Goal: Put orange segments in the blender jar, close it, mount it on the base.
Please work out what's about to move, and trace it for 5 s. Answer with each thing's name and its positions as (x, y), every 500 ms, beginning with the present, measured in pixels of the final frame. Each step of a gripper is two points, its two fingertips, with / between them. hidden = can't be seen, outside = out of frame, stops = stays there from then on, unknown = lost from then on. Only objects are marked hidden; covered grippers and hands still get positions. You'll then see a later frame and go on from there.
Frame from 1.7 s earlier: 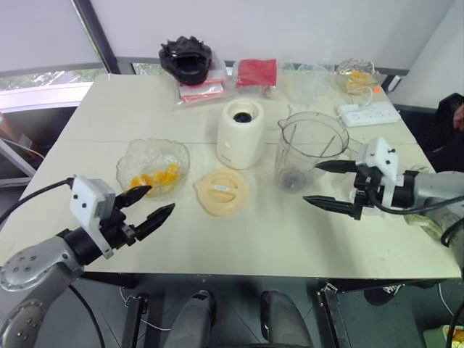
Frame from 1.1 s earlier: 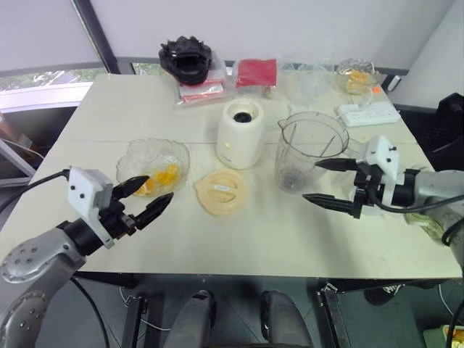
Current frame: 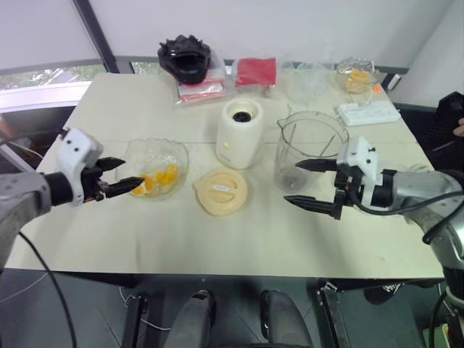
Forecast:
left gripper: (125, 162)/(145, 179) (140, 166)/(153, 177) (154, 170)/(160, 174) (160, 170)/(167, 175) (164, 172)/(170, 178) (166, 174)/(173, 180) (165, 176)/(170, 180) (164, 176)/(167, 179) (159, 167)/(162, 170) (162, 170)/(167, 174) (166, 173)/(172, 178)
right gripper: (294, 165)/(283, 197) (289, 166)/(278, 200) (283, 168)/(273, 202) (283, 169)/(273, 203) (284, 170)/(274, 204) (285, 171)/(274, 205) (286, 170)/(274, 203) (286, 169)/(275, 202) (285, 170)/(273, 204) stops

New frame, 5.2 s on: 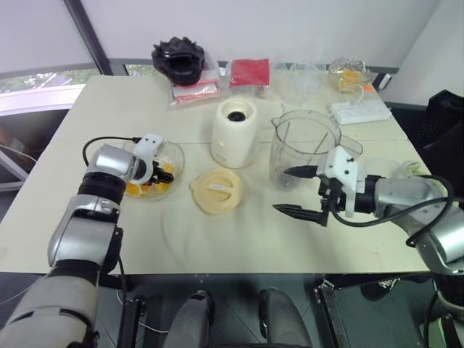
left gripper: (168, 174)/(174, 179) (165, 177)/(170, 182) (162, 180)/(166, 184) (159, 170)/(162, 175) (156, 152)/(158, 160) (153, 163)/(157, 171) (142, 158)/(149, 167) (146, 167)/(155, 177) (144, 173)/(154, 183) (146, 178)/(158, 189) (144, 181)/(151, 187)
right gripper: (283, 172)/(272, 205) (283, 172)/(272, 205) (283, 172)/(271, 205) (283, 174)/(271, 207) (282, 175)/(271, 208) (281, 176)/(269, 209) (275, 177)/(263, 209) stops

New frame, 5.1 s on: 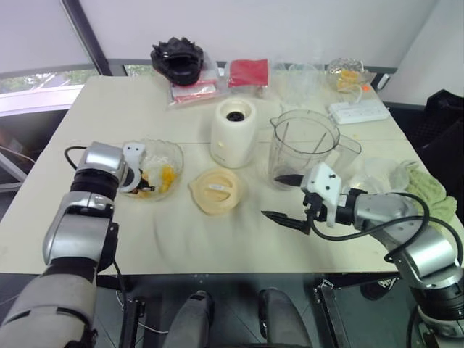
orange segment: (139, 184) (139, 184) (152, 137) (253, 60) (290, 98) (318, 127) (291, 166) (290, 166) stops
left gripper: (143, 182)/(149, 186) (143, 181)/(149, 186) (161, 136)/(162, 141) (262, 60)/(265, 66) (298, 99)/(300, 104) (324, 129)/(327, 133) (308, 103)/(329, 128) (271, 103)/(283, 128) (240, 153)/(250, 181) (236, 159)/(249, 184) (234, 159)/(247, 185)
right gripper: (274, 179)/(261, 211) (273, 180)/(261, 212) (278, 183)/(265, 215) (304, 191)/(278, 218) (336, 219)/(299, 235) (362, 241)/(315, 248) (359, 232)/(314, 242) (384, 220)/(336, 228) (434, 205)/(390, 204) (428, 194)/(395, 201) (422, 188)/(392, 197)

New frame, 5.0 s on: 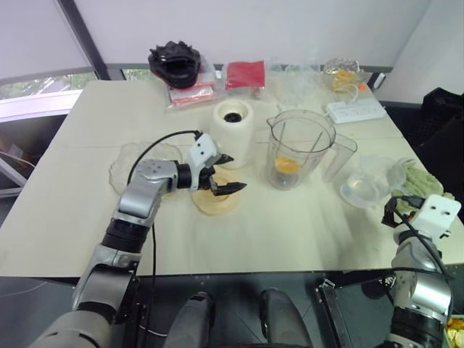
clear measuring cup: (373, 182) (373, 181) (374, 181) (379, 179) (393, 161) (413, 114) (383, 95) (370, 99) (366, 99) (376, 99) (387, 98)
left gripper: (234, 159)/(247, 185) (233, 157)/(246, 183) (231, 155)/(245, 181) (233, 155)/(246, 182) (235, 154)/(249, 181) (239, 154)/(252, 180) (236, 141)/(256, 162) (234, 140)/(254, 161) (236, 141)/(256, 164) (231, 147)/(250, 170) (226, 154)/(243, 176)
right gripper: (422, 188)/(392, 197) (418, 179)/(395, 186) (402, 179)/(394, 184) (405, 180)/(400, 184) (420, 167)/(414, 170) (446, 120)/(440, 123) (420, 96)/(415, 101) (406, 96)/(401, 101) (400, 96)/(396, 102) (411, 98)/(406, 103) (422, 99)/(417, 104)

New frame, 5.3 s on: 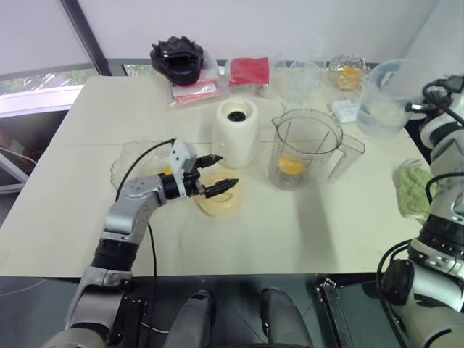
clear measuring cup: (393, 98) (393, 147) (378, 169) (376, 171) (374, 171) (380, 175) (385, 179) (386, 179) (385, 179) (382, 178) (381, 177)
left gripper: (223, 157)/(239, 180) (220, 153)/(237, 176) (224, 142)/(243, 166) (225, 139)/(244, 162) (226, 141)/(246, 165) (212, 146)/(232, 168) (197, 150)/(218, 172) (202, 162)/(218, 187) (218, 149)/(223, 176) (219, 170)/(217, 195) (220, 175)/(215, 200)
right gripper: (428, 99)/(423, 104) (423, 152)/(417, 156) (405, 173)/(400, 177) (412, 173)/(396, 181) (418, 182)/(389, 192) (394, 170)/(364, 184) (370, 158)/(339, 175) (354, 170)/(324, 184) (336, 185)/(307, 195) (344, 193)/(311, 200) (349, 192)/(314, 198)

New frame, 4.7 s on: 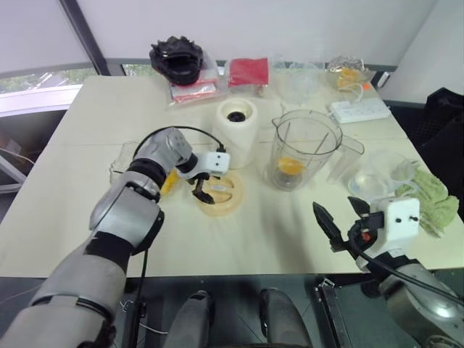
orange segment: (291, 166) (291, 166) (291, 166) (291, 166) (290, 166) (289, 165) (288, 165) (282, 168) (265, 180) (255, 184) (245, 189)
clear measuring cup: (381, 177) (381, 177) (381, 177) (381, 177) (380, 176) (378, 175) (376, 174) (374, 172) (372, 171) (370, 170) (368, 169)
beige blender lid: (218, 192) (218, 192) (219, 194) (219, 194) (226, 196) (225, 182) (219, 170) (213, 151) (206, 110) (219, 130) (231, 149)
clear blender jar: (306, 149) (306, 149) (306, 149) (306, 149) (306, 149) (304, 149) (303, 149) (298, 152) (280, 162) (266, 168) (251, 174)
left gripper: (219, 178)/(215, 203) (220, 174)/(215, 197) (220, 182)/(217, 199) (220, 185)/(218, 194) (226, 187)/(226, 196) (224, 173)/(224, 184) (214, 161)/(217, 172) (205, 142)/(208, 154) (197, 102)/(202, 116) (213, 120)/(215, 133) (228, 138)/(228, 151)
right gripper: (347, 196)/(313, 202) (350, 189)/(315, 196) (349, 189)/(314, 197) (351, 188)/(316, 196) (357, 180)/(320, 182) (356, 168)/(322, 168) (350, 157)/(324, 161) (338, 157)/(325, 161) (323, 166)/(312, 170) (309, 168)/(298, 171) (294, 169)/(283, 172)

